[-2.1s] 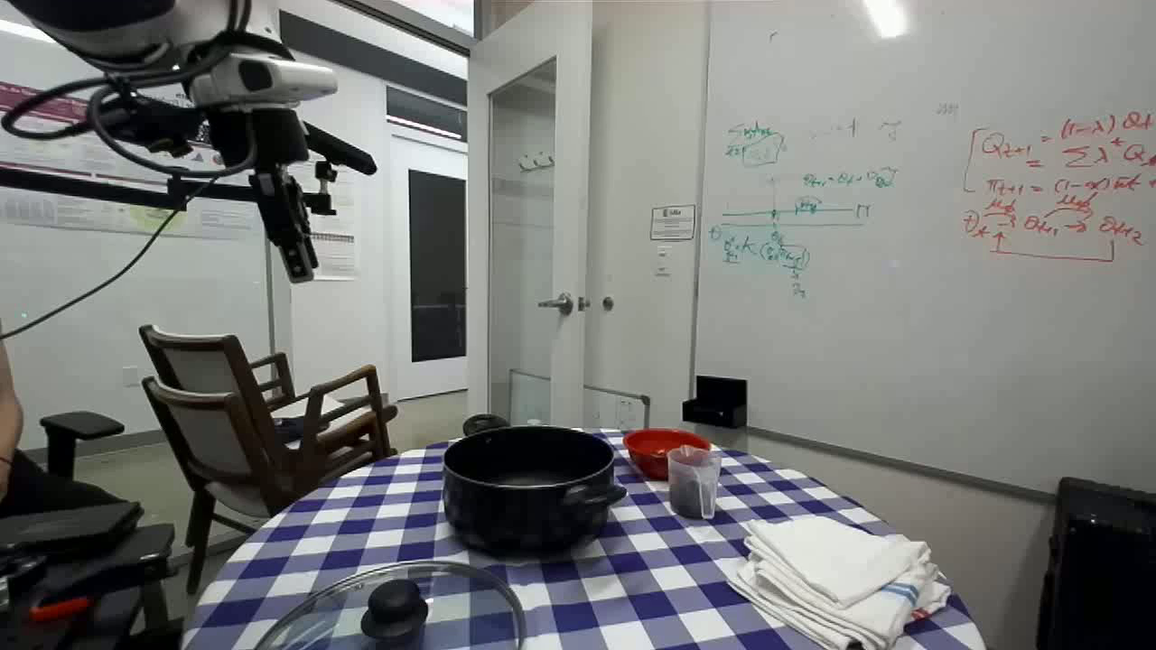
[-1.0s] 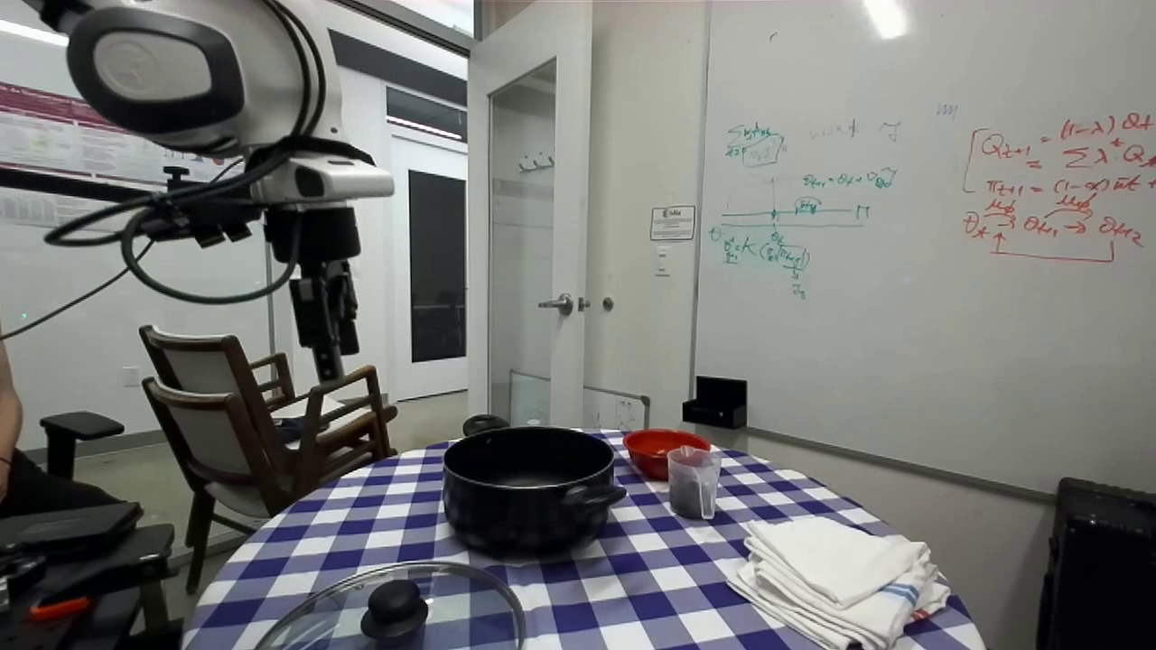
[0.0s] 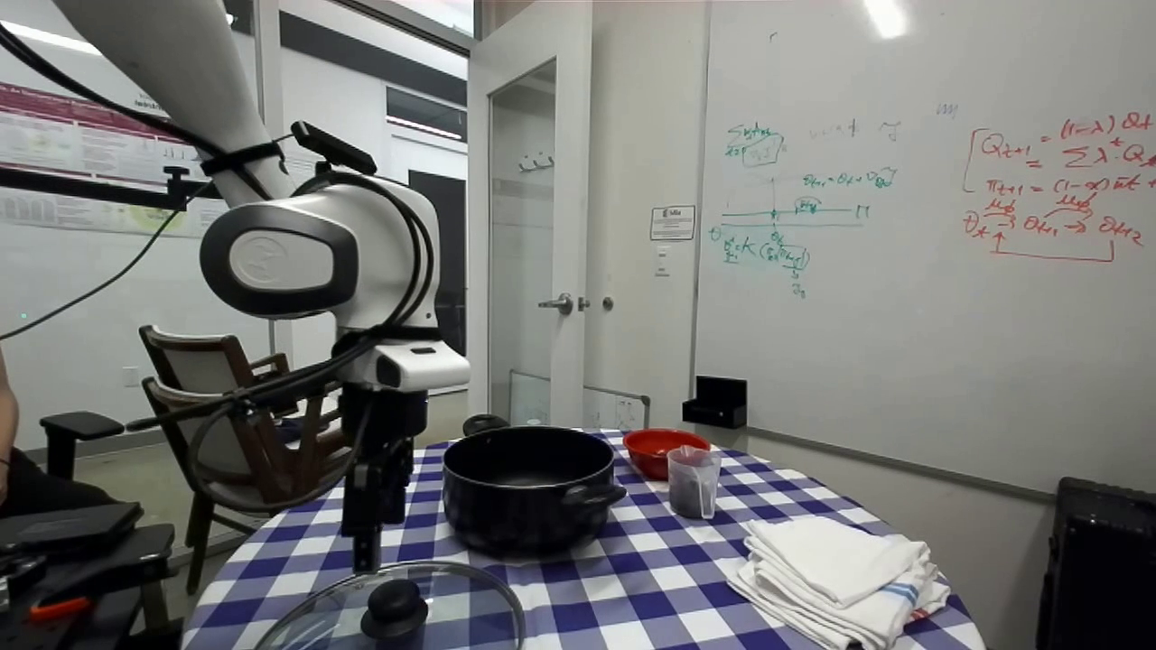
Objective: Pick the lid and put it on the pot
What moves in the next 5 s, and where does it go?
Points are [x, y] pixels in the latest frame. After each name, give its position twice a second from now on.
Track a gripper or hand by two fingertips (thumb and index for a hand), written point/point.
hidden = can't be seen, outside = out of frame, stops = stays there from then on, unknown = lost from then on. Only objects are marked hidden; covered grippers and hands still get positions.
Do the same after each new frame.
glass lid with black knob: [388, 628] [388, 628] [388, 628] [388, 628] [388, 628] [388, 628] [389, 628] [394, 625] [375, 636] [360, 622] [422, 482]
gripper: [369, 571]/[394, 526] [369, 591]/[401, 540] [355, 619]/[395, 560] [365, 622]/[405, 562] [377, 620]/[415, 560] [369, 636]/[409, 574] [372, 637]/[404, 587] [384, 624]/[405, 591] [370, 633]/[394, 598] [324, 639]/[360, 603] [431, 438]/[445, 427]

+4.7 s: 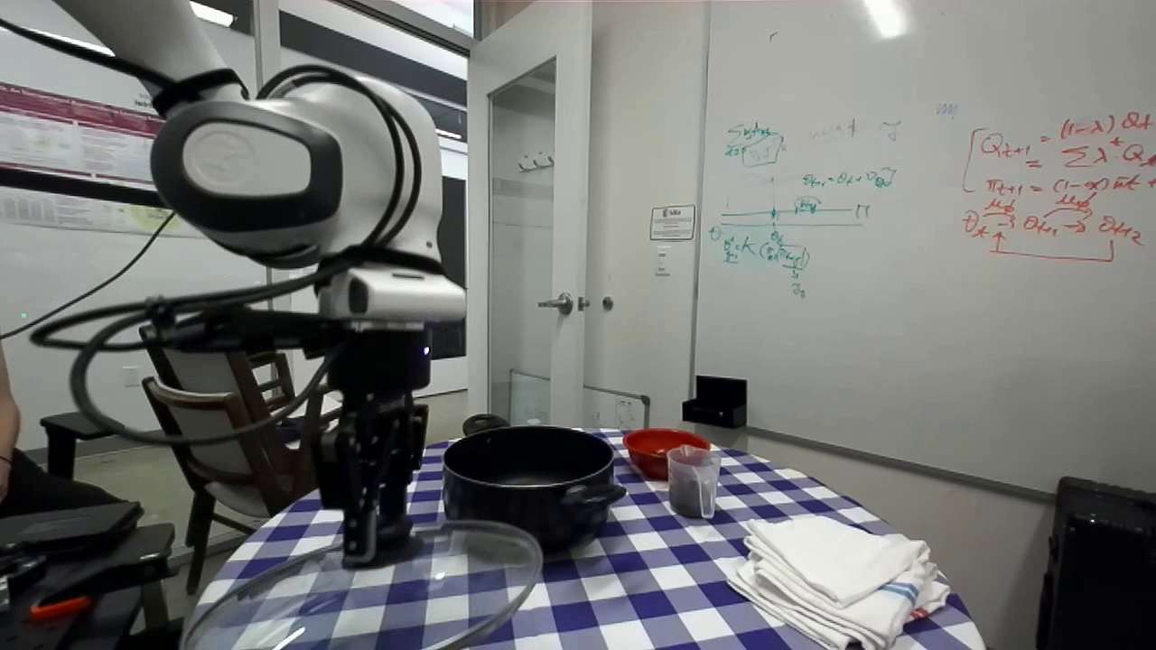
glass lid with black knob: [365, 598] [468, 391] [526, 330] [524, 363] [519, 393] [524, 409] [523, 419] [523, 427] [527, 433] stops
human hand: outside [18, 303]/[39, 305] [43, 352]/[76, 350] [22, 384]/[58, 377] [21, 399]/[57, 394] [22, 404]/[59, 398] [20, 407]/[57, 403] [20, 409]/[55, 406] [18, 412]/[52, 410] [18, 411]/[53, 409] [24, 418]/[64, 413]
gripper: [363, 561]/[393, 536] [473, 355]/[477, 355] [524, 306]/[514, 309] [528, 344]/[513, 340] [520, 377]/[504, 371] [527, 392]/[511, 385] [527, 401]/[510, 393] [526, 410]/[509, 402] [532, 414]/[516, 405] stops

